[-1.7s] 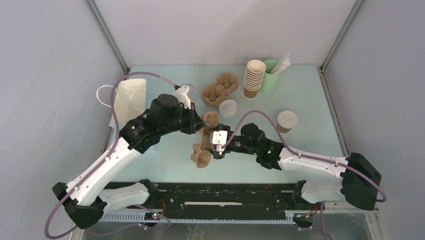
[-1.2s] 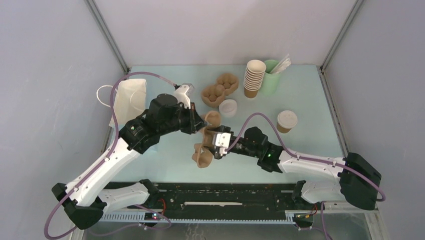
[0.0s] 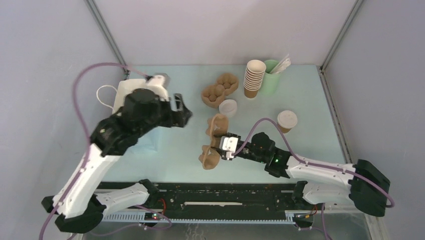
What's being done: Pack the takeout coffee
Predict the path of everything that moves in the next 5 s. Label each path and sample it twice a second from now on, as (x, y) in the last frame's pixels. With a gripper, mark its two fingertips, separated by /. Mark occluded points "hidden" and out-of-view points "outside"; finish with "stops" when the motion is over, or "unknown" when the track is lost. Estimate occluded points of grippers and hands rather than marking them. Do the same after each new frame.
brown pulp cup carrier: (214, 141) (219, 146) (224, 150) (228, 149) (232, 146) (237, 143) (233, 143) (227, 144) (225, 144) (231, 141) (231, 142)
light blue paper bag with white handles: (135, 115) (135, 115) (135, 115) (153, 120) (184, 129) (215, 138) (221, 141) (219, 142) (219, 142) (222, 142) (222, 142)
robot's left gripper: (172, 111)/(190, 113) (83, 119)/(105, 103) (97, 104)/(112, 91) (110, 89)/(110, 89) (168, 100)/(168, 100) (202, 110)/(202, 110) (215, 117)/(215, 117) (215, 116)/(215, 116) (212, 117)/(212, 117) stops
robot's right gripper: (211, 147)/(213, 137) (222, 152)/(225, 141) (224, 156)/(226, 146) (225, 156)/(227, 145) (231, 151)/(234, 141) (236, 144)/(239, 135) (232, 138)/(237, 130) (218, 131)/(223, 124) (224, 146)/(227, 139) (234, 142)/(238, 134) (233, 142)/(236, 134)

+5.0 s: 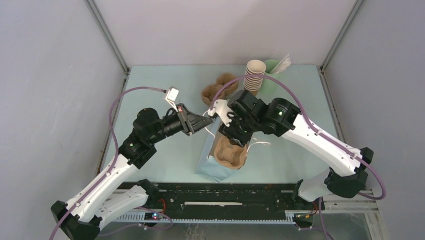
brown pulp cup carrier: (231, 142) (232, 141) (229, 141) (226, 141) (222, 141) (220, 145) (218, 146) (216, 147) (214, 147) stops
light blue paper bag with white handles: (222, 143) (222, 143) (222, 143) (221, 144) (220, 146) (218, 148) (217, 150) (215, 150) (213, 151) stops
robot's left gripper: (212, 120)/(212, 120) (212, 120)/(212, 120) (210, 119)/(210, 119) (206, 120)/(206, 120) (201, 122)/(201, 122) (199, 123)/(199, 123) (197, 123)/(197, 123) (194, 126)/(194, 126) stops
robot's right gripper: (232, 142)/(236, 134) (234, 137)/(237, 130) (230, 140)/(234, 132) (226, 142)/(229, 134) (221, 143)/(224, 135) (218, 149)/(221, 142) (217, 150)/(220, 142) (214, 150)/(217, 143) (214, 151)/(217, 143) (214, 151)/(218, 142) (209, 148)/(216, 135)

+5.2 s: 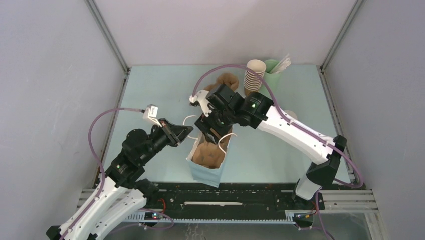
brown pulp cup carrier: (212, 146) (212, 146) (212, 146) (212, 147) (213, 148) (213, 149) (213, 151) (211, 151) (207, 149) (206, 150) (203, 149)
light blue paper bag with white handles: (211, 151) (211, 151) (211, 151) (211, 151) (211, 151) (211, 151) (211, 151) (212, 152) (206, 147) (205, 147) (198, 143)
robot's left gripper: (192, 127)/(192, 127) (192, 127)/(192, 127) (192, 126)/(192, 126) (190, 125)/(190, 125) (191, 126)/(191, 126) (191, 126)/(191, 126) (191, 126)/(191, 126) (191, 126)/(191, 126) (191, 127)/(191, 127) (188, 120)/(188, 120) (191, 117)/(191, 117)
robot's right gripper: (207, 140)/(217, 127) (195, 129)/(216, 123) (196, 133)/(206, 137) (202, 135)/(207, 137) (211, 143)/(216, 145) (214, 141)/(220, 143) (215, 153)/(221, 155) (207, 151)/(212, 153) (202, 137)/(214, 138) (196, 120)/(217, 118) (229, 107)/(248, 116)

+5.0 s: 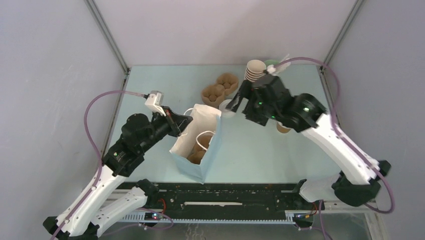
brown pulp cup carrier: (203, 149) (203, 149) (206, 145) (202, 145) (203, 135) (211, 132) (209, 127) (213, 148) (209, 145) (208, 145) (205, 146)
light blue paper bag with white handles: (197, 143) (198, 143) (202, 139) (204, 140) (202, 129) (208, 137) (210, 132) (212, 146) (210, 136) (206, 138) (212, 146)
robot's left gripper: (191, 117)/(191, 117) (194, 119)/(194, 119) (190, 117)/(190, 117) (185, 118)/(185, 118) (183, 120)/(186, 120) (164, 136)/(176, 142) (159, 134)/(175, 135) (157, 137)/(172, 135) (156, 138)/(171, 136) (149, 139)/(165, 137) (145, 139)/(160, 135)
robot's right gripper: (227, 108)/(246, 117) (211, 123)/(227, 131) (217, 131)/(217, 131) (231, 138)/(231, 138) (218, 120)/(218, 120) (217, 126)/(217, 126) (226, 113)/(226, 113) (217, 134)/(217, 134) (222, 127)/(222, 127) (213, 119)/(213, 119) (216, 127)/(216, 127)

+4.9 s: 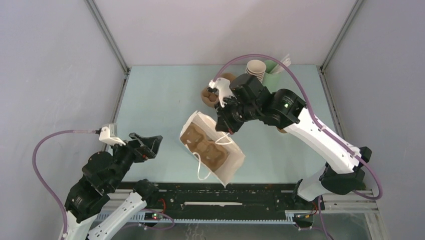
brown pulp cup carrier: (205, 146) (206, 143) (208, 141) (209, 139) (209, 137) (212, 134) (209, 133) (205, 133) (202, 132) (199, 133) (199, 136)
light blue paper bag with white handles: (212, 147) (210, 146) (209, 145) (207, 144) (208, 144) (209, 139) (207, 139) (205, 139) (202, 139) (200, 131) (200, 132)
robot's left gripper: (145, 139)/(161, 135) (147, 125)/(164, 124) (169, 120)/(186, 124) (180, 120)/(183, 121) (184, 126)/(184, 126) (186, 128)/(186, 128) (184, 131)/(184, 131) (180, 131)/(180, 131) (176, 132)/(176, 132) (173, 133)/(173, 133) (174, 136)/(174, 136)
robot's right gripper: (217, 128)/(217, 128) (212, 128)/(212, 128) (211, 128)/(211, 128) (210, 127)/(210, 127) (207, 133)/(208, 131) (216, 139)/(226, 125) (216, 141)/(227, 125) (230, 122)/(246, 110) (271, 111)/(293, 107) (277, 113)/(297, 114) (280, 116)/(298, 118)

